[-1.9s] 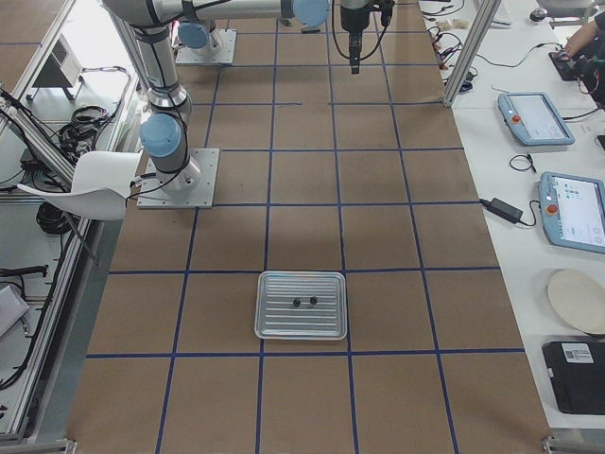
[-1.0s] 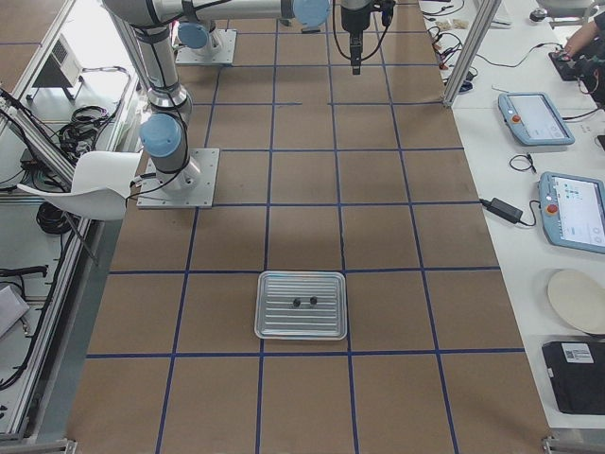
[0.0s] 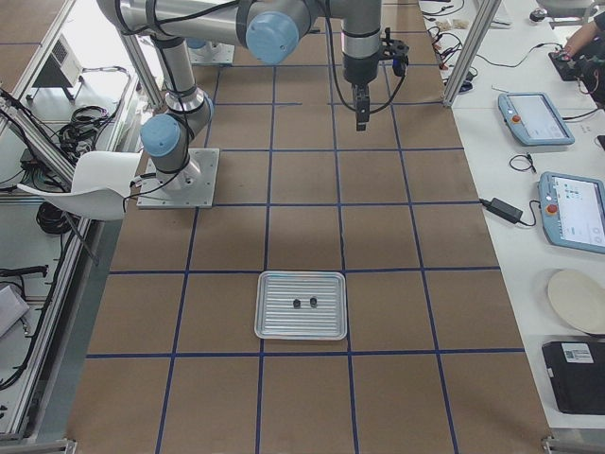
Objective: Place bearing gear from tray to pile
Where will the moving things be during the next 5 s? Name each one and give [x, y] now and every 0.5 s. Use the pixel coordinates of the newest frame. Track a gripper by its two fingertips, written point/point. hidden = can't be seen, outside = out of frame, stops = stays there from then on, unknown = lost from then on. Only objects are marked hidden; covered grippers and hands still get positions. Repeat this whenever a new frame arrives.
small black bearing gear: [297, 303] [297, 303] [297, 303] hidden hidden hidden hidden hidden hidden [306, 167] [312, 109]
robot's right gripper: [359, 105]/[362, 129] [339, 172]/[333, 202] [325, 234]/[325, 267] [311, 273]/[313, 304] [299, 281]/[303, 309] [297, 286]/[300, 313] [298, 295]/[299, 308] [298, 294]/[298, 301] [301, 241]/[301, 249] [312, 159]/[310, 166] [318, 105]/[315, 109]

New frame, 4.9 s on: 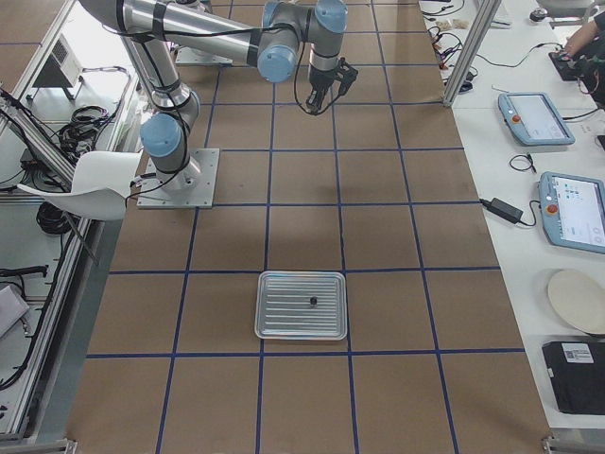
small black bearing gear: [311, 110] [316, 104] [321, 98] [324, 103] [325, 105] [325, 105] [325, 105] [325, 105] hidden hidden [325, 106]
robot's left gripper: outside outside outside outside outside [337, 17]/[337, 29] [335, 61]/[336, 75] [331, 87]/[333, 102] [327, 98]/[329, 111] [323, 98]/[326, 112] [324, 103]/[325, 109]
robot's right gripper: [317, 110]/[314, 114] [324, 90]/[321, 94] [325, 92]/[322, 96] [331, 90]/[324, 100] [339, 91]/[331, 109] [331, 135]/[328, 156] [319, 196]/[320, 220] [318, 248]/[323, 274] [318, 283]/[326, 310] [316, 288]/[323, 313] [314, 290]/[320, 312]

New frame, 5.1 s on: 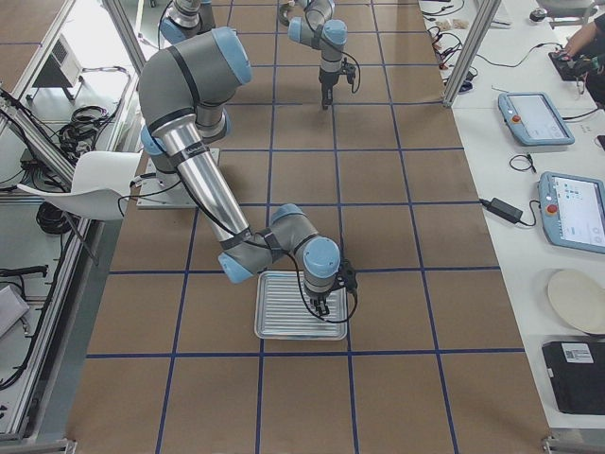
small black bearing gear: [325, 106] [331, 76] [335, 47] [324, 26] hidden hidden hidden hidden hidden hidden hidden
small black bearing gear: hidden hidden hidden [313, 225] [314, 196] [315, 155] [315, 113] [318, 102] stops
robot's left gripper: [325, 103]/[326, 108] [331, 87]/[332, 91] [333, 45]/[334, 48] [322, 21]/[322, 25] [314, 15]/[314, 18] [314, 12]/[313, 18] outside/[328, 7] [334, 8]/[335, 19] [334, 16]/[334, 27] [334, 36]/[334, 47] [330, 71]/[330, 84]
robot's right gripper: [314, 290]/[320, 312] [314, 294]/[318, 307] [311, 291]/[313, 299] [312, 237]/[312, 245] [304, 173]/[302, 180] [305, 127]/[302, 131] [317, 103]/[314, 107] [322, 100]/[319, 103] [332, 90]/[325, 100] [362, 65]/[353, 83] [358, 49]/[352, 68]

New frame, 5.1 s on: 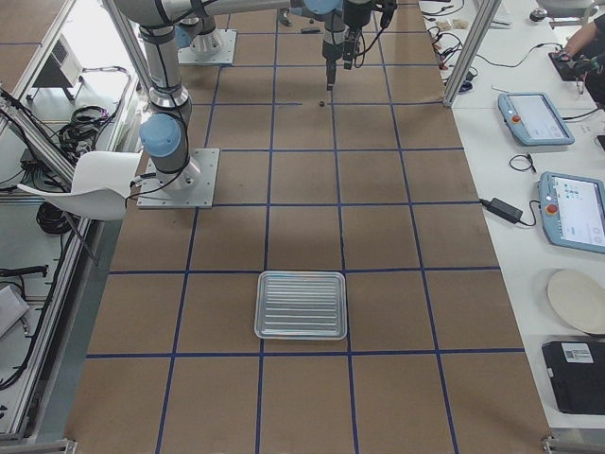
robot's left gripper: [329, 75]/[330, 88] [321, 92]/[322, 107] [322, 96]/[323, 111] [324, 101]/[324, 105] [332, 78]/[332, 82] [334, 29]/[334, 32] [325, 6]/[324, 8] [316, 7]/[316, 9] [314, 11]/[314, 13] stops
robot's right gripper: [354, 50]/[348, 68] [341, 63]/[339, 82] [339, 59]/[336, 79] [336, 60]/[334, 79] stops

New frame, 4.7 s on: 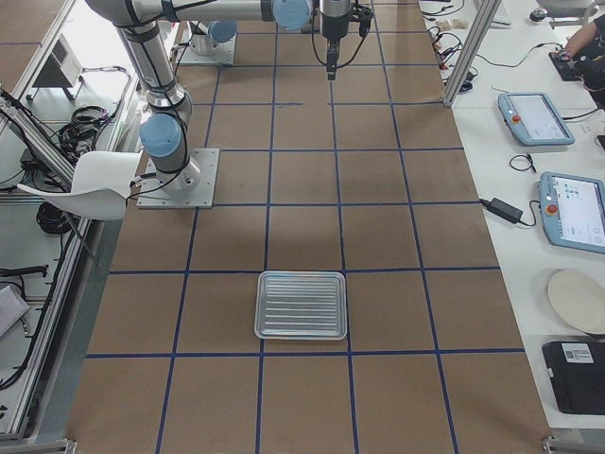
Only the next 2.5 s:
robot's left gripper: [313, 14]/[313, 16] [314, 11]/[315, 15] outside/[326, 7] outside outside outside

